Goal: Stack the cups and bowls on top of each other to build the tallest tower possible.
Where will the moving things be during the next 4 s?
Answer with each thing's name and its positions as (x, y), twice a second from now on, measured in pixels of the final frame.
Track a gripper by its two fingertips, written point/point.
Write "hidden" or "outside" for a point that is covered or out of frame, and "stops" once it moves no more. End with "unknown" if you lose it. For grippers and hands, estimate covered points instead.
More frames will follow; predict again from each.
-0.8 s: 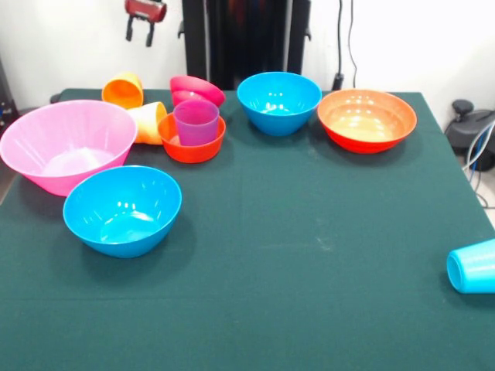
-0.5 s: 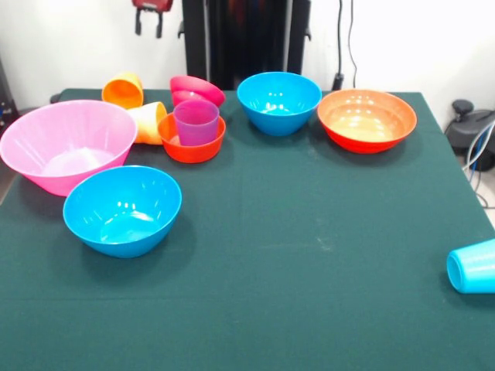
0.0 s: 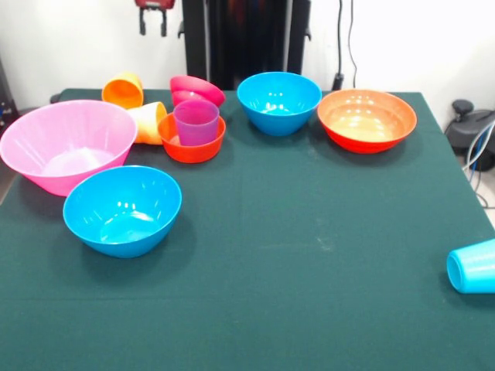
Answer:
gripper: (161, 34)/(146, 32) (169, 47)/(154, 46) (166, 53)/(150, 51) (161, 60)/(145, 59) (151, 66)/(135, 64) (139, 70)/(124, 66) (133, 72)/(117, 67) stops

